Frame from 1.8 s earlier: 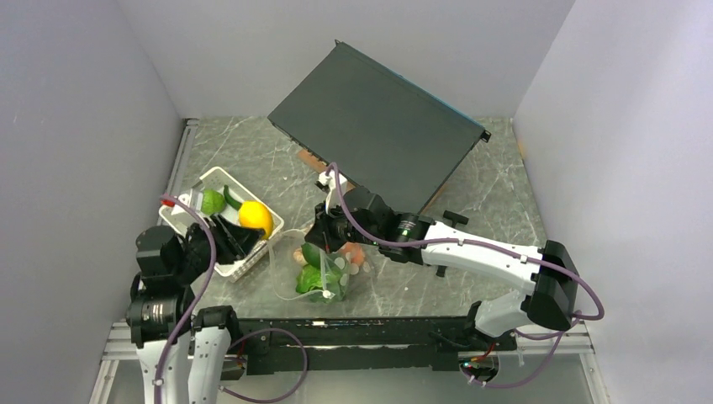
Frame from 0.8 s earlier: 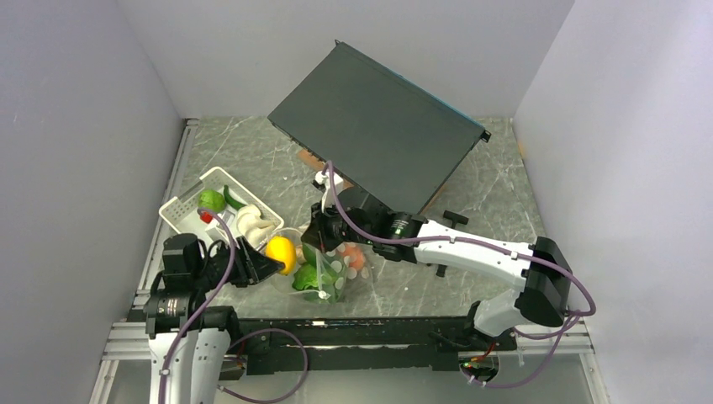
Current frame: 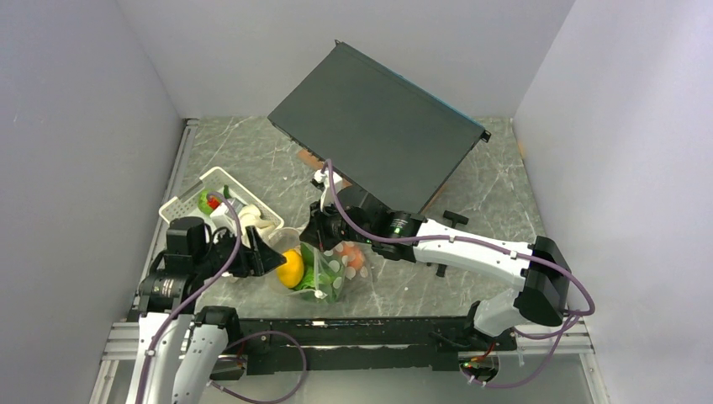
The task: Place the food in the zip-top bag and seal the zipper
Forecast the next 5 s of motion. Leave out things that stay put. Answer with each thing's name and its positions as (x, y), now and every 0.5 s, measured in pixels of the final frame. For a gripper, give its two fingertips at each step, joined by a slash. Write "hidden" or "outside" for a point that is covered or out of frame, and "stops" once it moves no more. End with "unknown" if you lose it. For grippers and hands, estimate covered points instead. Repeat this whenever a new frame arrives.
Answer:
yellow lemon: (290, 269) (292, 273) (295, 275) (293, 276) (293, 274) (295, 268) (289, 243) (299, 240) (298, 239) (292, 238) (290, 245)
clear dotted zip-top bag with vegetables: (321, 266) (318, 267) (317, 267) (316, 267) (315, 266) (313, 263) (297, 264) (306, 259) (307, 261) (303, 265) (301, 270)
robot's left gripper: (267, 258)/(285, 258) (265, 276)/(279, 272) (273, 282)/(281, 278) (271, 289)/(280, 285) (268, 291)/(280, 284) (286, 282)/(286, 282) (278, 244)/(278, 244) (279, 238)/(279, 238) (284, 248)/(284, 248) (284, 248)/(284, 248) (280, 255)/(280, 255)
robot's right gripper: (301, 236)/(302, 236) (302, 238)/(302, 237) (303, 239)/(304, 239) (303, 240)/(303, 240) (302, 240)/(302, 240) (300, 239)/(300, 238) (309, 234)/(309, 233) (312, 236)/(312, 236) (302, 248)/(302, 248) (286, 254)/(286, 254) (276, 269)/(280, 265)

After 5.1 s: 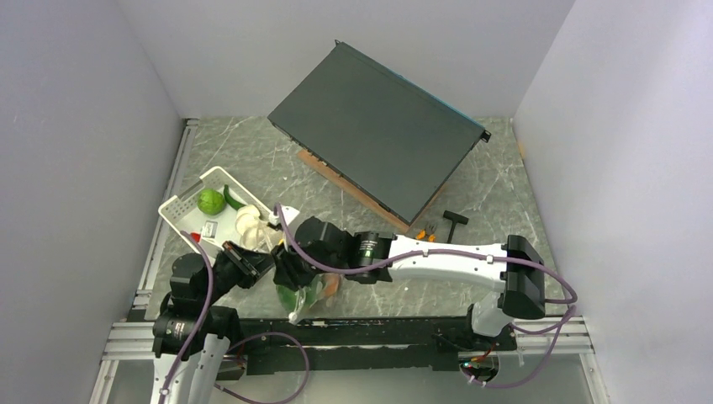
yellow lemon: (290, 247) (291, 248) (292, 248) (292, 249) (285, 251) (284, 246) (283, 251) (283, 249) (279, 253) (275, 256) (274, 258)
clear dotted zip-top bag with vegetables: (301, 271) (302, 268) (303, 266) (303, 264) (299, 263) (297, 260) (303, 264) (312, 261) (309, 261) stops
robot's left gripper: (279, 255)/(279, 255) (277, 257)/(277, 257) (277, 257)/(277, 257) (275, 258)/(275, 258) (270, 260)/(270, 260) (251, 251)/(271, 253) (268, 211)/(285, 240) (315, 227)/(320, 262) (319, 242)/(321, 261) (319, 250)/(319, 250) (314, 246)/(314, 246)
robot's right gripper: (275, 278)/(282, 270) (292, 292)/(315, 258) (328, 322)/(346, 286) (297, 311)/(320, 280) (309, 278)/(310, 276) (317, 262)/(318, 260) (320, 270)/(320, 268) (327, 252)/(327, 251) (326, 256)/(326, 254) (325, 252)/(327, 249) (335, 262)/(345, 237)

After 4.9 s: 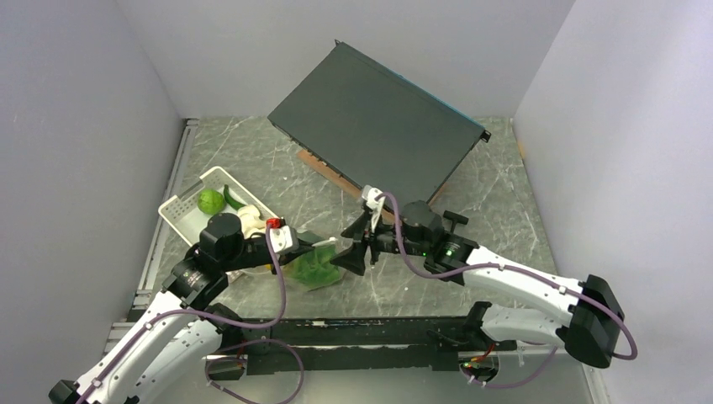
robot's left gripper: (314, 247)/(314, 247) (314, 244)/(314, 244) (314, 245)/(314, 245) (314, 245)/(314, 245) (315, 246)/(315, 246) (310, 225)/(321, 256) (330, 226)/(333, 247) (336, 232)/(336, 246) (337, 238)/(337, 238) (333, 239)/(333, 239) (331, 236)/(331, 236)
robot's right gripper: (330, 259)/(341, 235) (340, 262)/(345, 242) (335, 262)/(339, 244) (332, 250)/(336, 230) (328, 248)/(328, 248) (329, 244)/(329, 244) (329, 244)/(329, 244) (329, 245)/(329, 245) (328, 248)/(328, 246) (321, 249)/(321, 249) (331, 240)/(331, 240)

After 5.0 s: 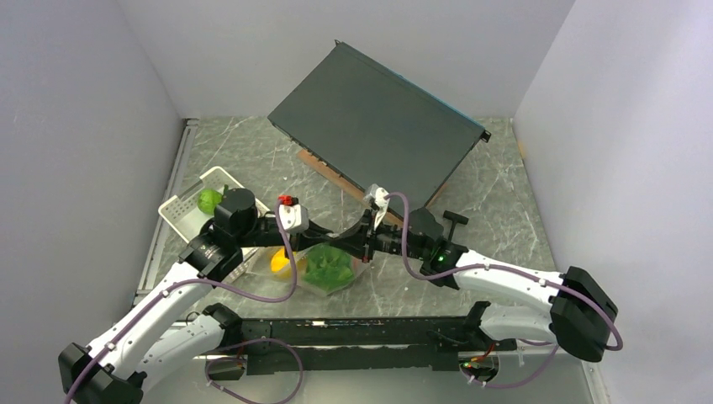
yellow lemon: (286, 262) (285, 270) (285, 272) (286, 274) (287, 282) (287, 280) (286, 279) (287, 280) (287, 280) (286, 279) (292, 271)
robot's left gripper: (331, 236)/(331, 236) (318, 241)/(318, 241) (322, 245)/(322, 245) (324, 248)/(324, 248) (321, 236)/(322, 251) (324, 243)/(324, 248) (323, 244)/(323, 251) (323, 244)/(323, 250) stops
robot's right gripper: (330, 240)/(330, 240) (336, 238)/(337, 238) (330, 257)/(332, 244) (321, 258)/(321, 254) (321, 257)/(321, 257) (321, 253)/(321, 253) (320, 253)/(320, 253) (321, 254)/(321, 254) (321, 255)/(321, 254) (319, 253)/(319, 252) (329, 245)/(329, 245)

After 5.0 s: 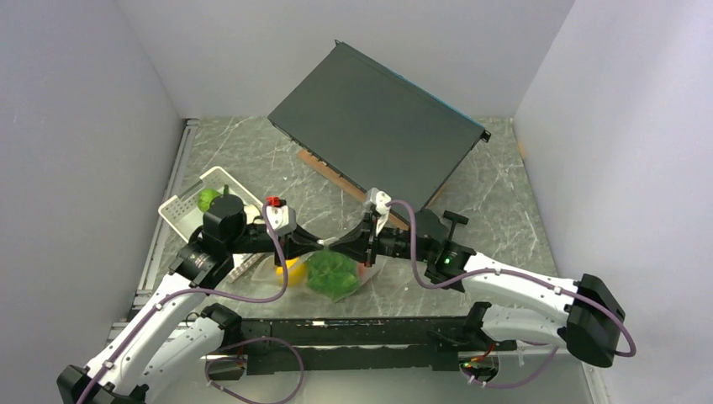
yellow lemon: (292, 271) (298, 262) (303, 260) (310, 265) (312, 266) (303, 266) (304, 266) (303, 265) (323, 253) (342, 251) (354, 235)
clear dotted zip-top bag with vegetables: (323, 271) (332, 265) (338, 266) (344, 268) (347, 264) (339, 266) (337, 269) (337, 270) (354, 264) (368, 266) (372, 258)
robot's left gripper: (322, 243)/(322, 244) (319, 243)/(319, 244) (318, 245)/(318, 246) (320, 250)/(320, 251) (320, 252)/(320, 253) (320, 252)/(320, 253) (320, 252)/(320, 253) (319, 252)/(320, 253) (319, 245)/(319, 246) (314, 237)/(315, 239) (287, 206)/(306, 233)
robot's right gripper: (330, 245)/(330, 245) (346, 235)/(346, 235) (378, 235)/(379, 235) (373, 248)/(378, 240) (360, 240)/(374, 220) (356, 241)/(368, 218) (328, 253)/(331, 241) (329, 252)/(330, 250) (354, 244)/(355, 243) (378, 243)/(378, 243) (377, 241)/(377, 241)

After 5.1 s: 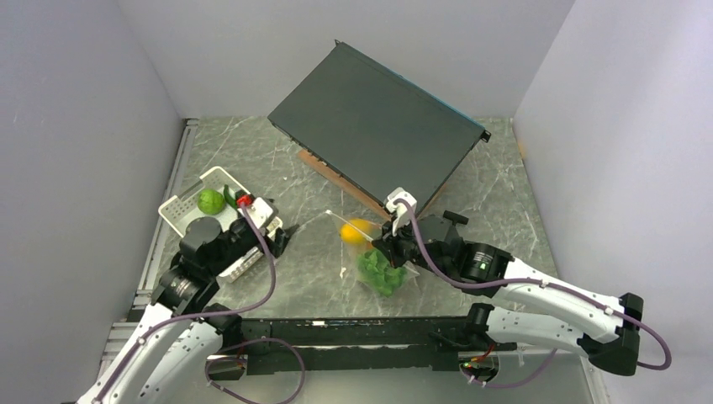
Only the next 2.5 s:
yellow lemon: (355, 232) (353, 217) (347, 210) (324, 228) (311, 247) (311, 248)
clear dotted zip-top bag with vegetables: (372, 257) (369, 243) (371, 230) (356, 233) (339, 252) (339, 252)
robot's left gripper: (274, 201)/(297, 224) (223, 192)/(255, 201) (216, 193)/(249, 200) (209, 195)/(242, 199) (208, 196)/(244, 201) (155, 203)/(195, 206)
robot's right gripper: (373, 240)/(374, 240) (378, 219)/(378, 219) (343, 234)/(343, 234) (313, 261)/(322, 252) (318, 246)/(348, 220) (418, 184)/(457, 168)

